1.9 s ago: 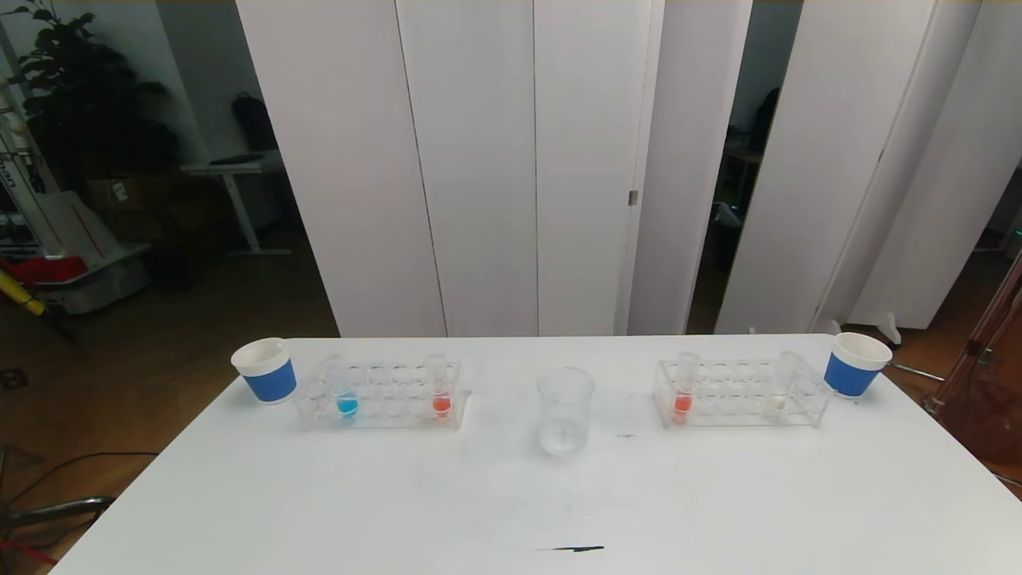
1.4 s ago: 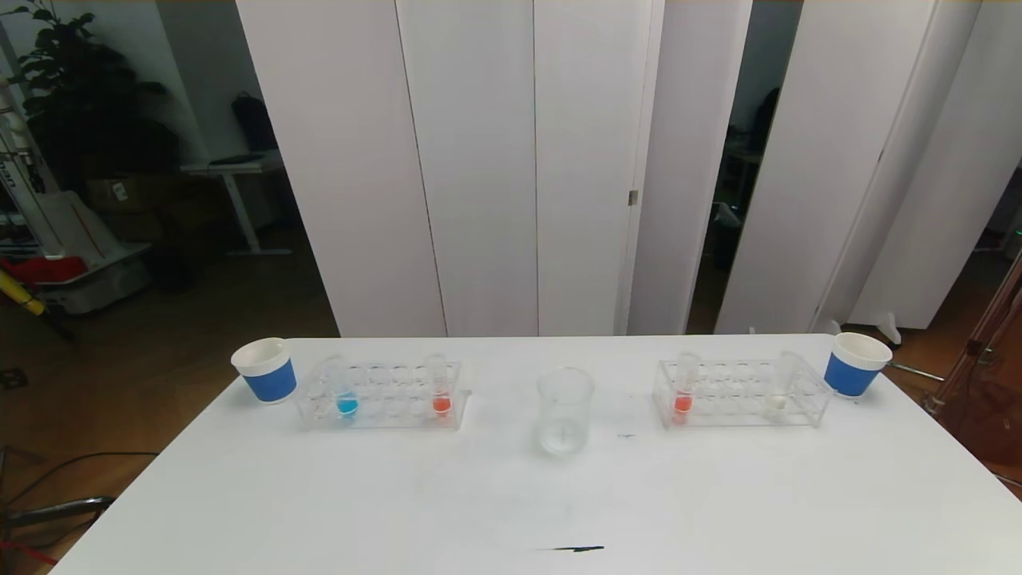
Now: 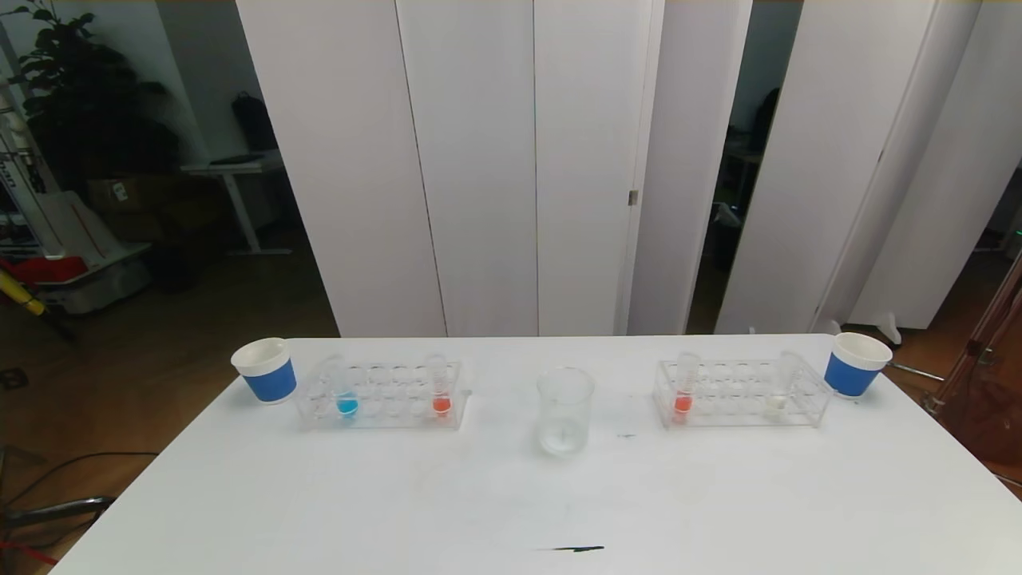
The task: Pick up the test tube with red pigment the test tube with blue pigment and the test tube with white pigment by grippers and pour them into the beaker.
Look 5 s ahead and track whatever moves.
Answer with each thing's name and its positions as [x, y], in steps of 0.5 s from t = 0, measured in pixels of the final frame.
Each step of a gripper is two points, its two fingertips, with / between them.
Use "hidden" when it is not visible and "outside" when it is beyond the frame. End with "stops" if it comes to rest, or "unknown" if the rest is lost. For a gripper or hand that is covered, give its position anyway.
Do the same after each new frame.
right gripper: outside outside outside outside [815, 325]/[888, 327] [722, 360]/[810, 360] [677, 362]/[754, 363] [651, 367]/[721, 368] [648, 370]/[711, 370] [672, 367]/[701, 369] [675, 362]/[702, 362]

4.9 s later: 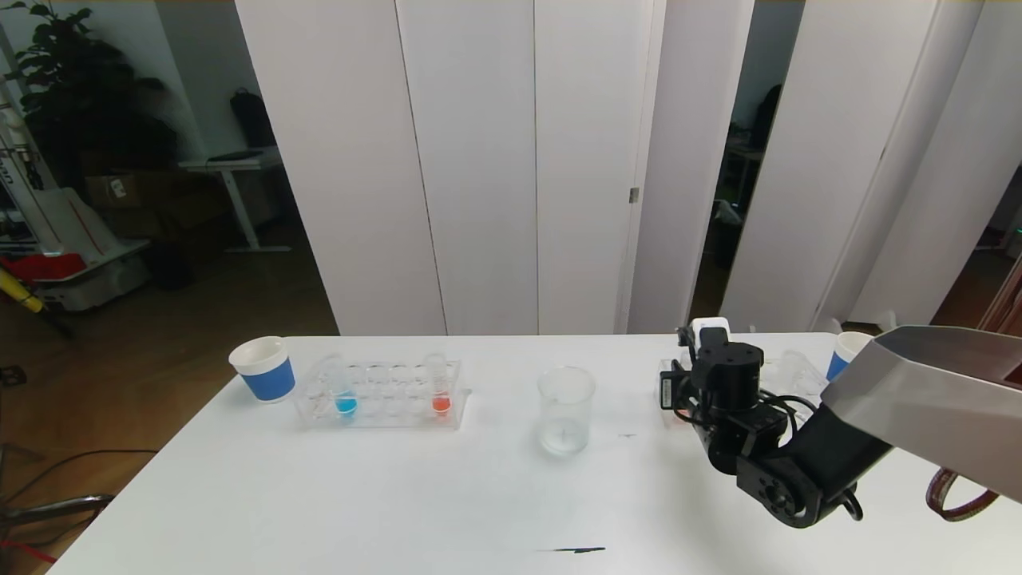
test tube with red pigment: [685, 385] [693, 359] [671, 317] [648, 273] [630, 253] [613, 261] [597, 268] [593, 279] [594, 295] stops
right gripper: [674, 366]/[701, 366] [680, 340]/[708, 340] [656, 298]/[684, 294] [631, 255]/[658, 246] [611, 238]/[638, 227] [590, 252]/[614, 235] [573, 269]/[590, 243] [572, 287]/[584, 260] [572, 306]/[579, 279] stops

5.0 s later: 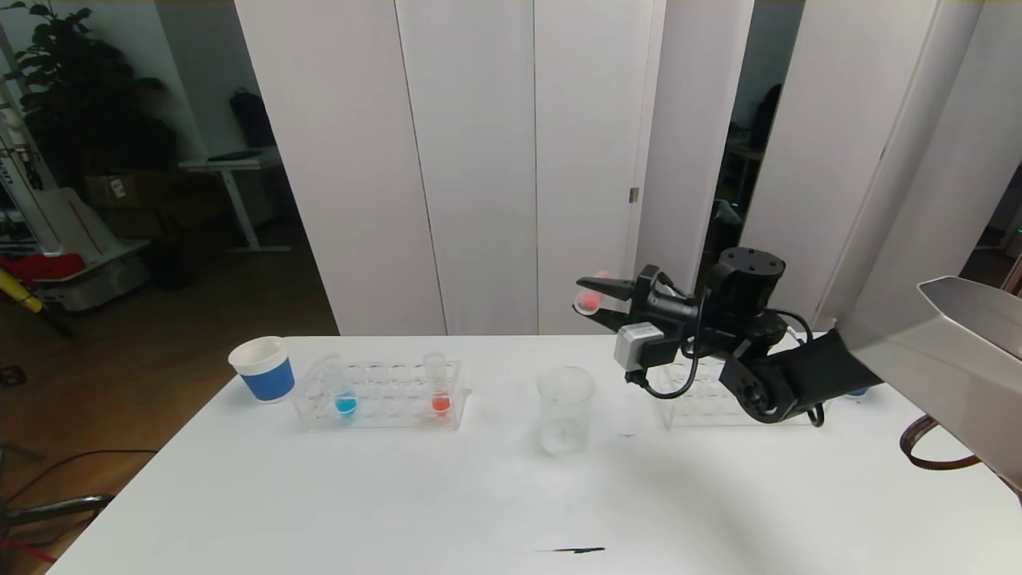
test tube with red pigment: [594, 294] [591, 297] [591, 294] [589, 291] [588, 288] [594, 273] [601, 256] [608, 240] hidden hidden hidden
right gripper: [573, 307]/[577, 281] [570, 311]/[572, 287] [572, 310]/[572, 286] [571, 307]/[571, 284] [569, 304]/[569, 283] [574, 287]/[574, 266] [580, 268]/[581, 246] [592, 249]/[594, 227] [678, 221]/[693, 201] [713, 221]/[737, 213] [771, 216]/[801, 216]

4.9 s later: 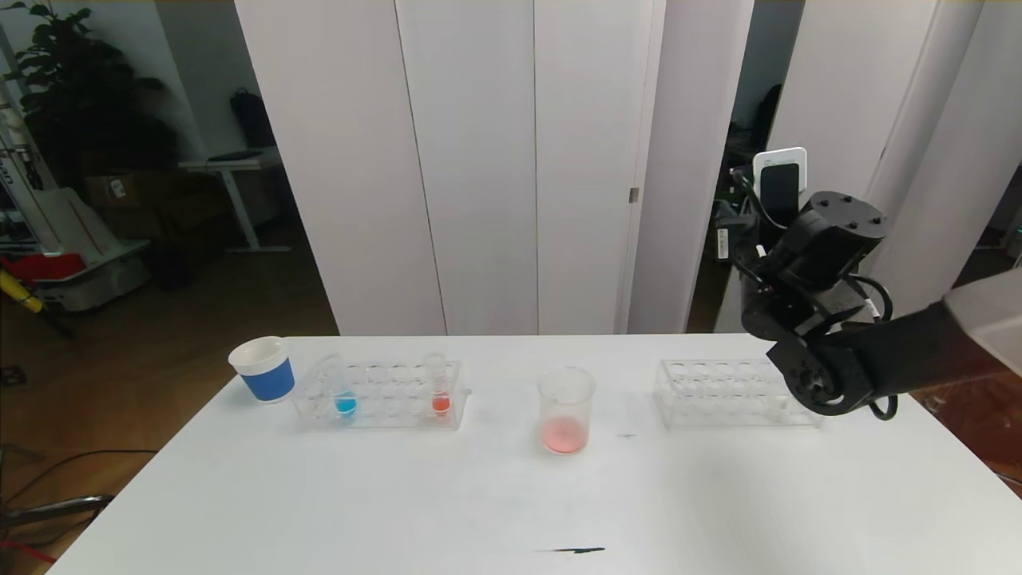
test tube with red pigment: hidden hidden [952, 260] [942, 283] [905, 307] [864, 340] [853, 349] stops
right gripper: [736, 224]/[765, 224] [868, 197]/[898, 197] [918, 237]/[947, 242] [923, 272]/[952, 278] [889, 292]/[916, 298] [851, 319]/[879, 325] [852, 315]/[890, 322] [862, 304]/[913, 311] [899, 259]/[962, 264] outside outside

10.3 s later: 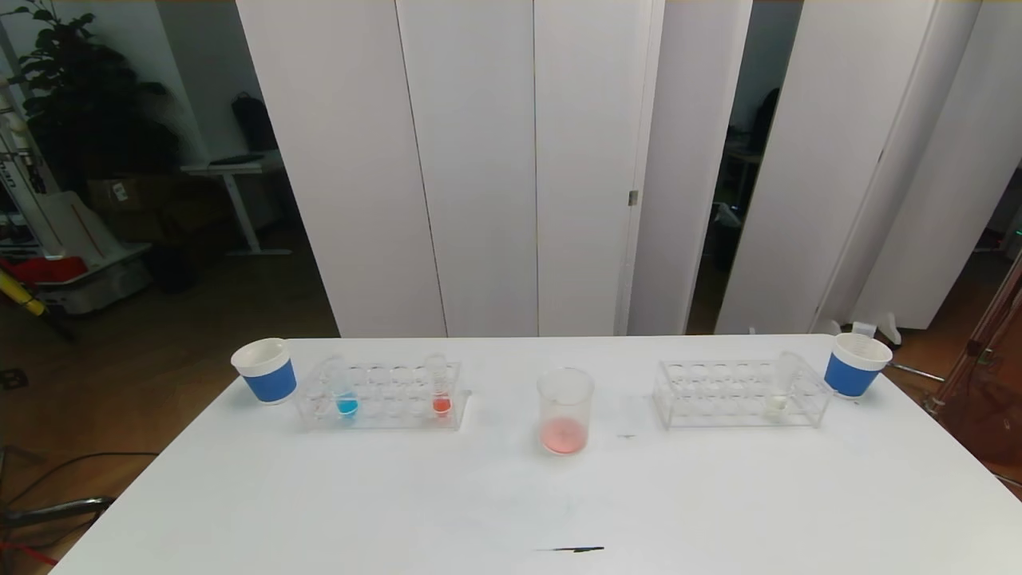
left gripper: outside outside outside [0, 307]/[110, 313] [149, 349]/[266, 357] [245, 401]/[337, 405] [285, 386]/[363, 385] [303, 378]/[373, 376] [309, 372]/[374, 369] [313, 369]/[371, 366] [319, 369]/[357, 367]

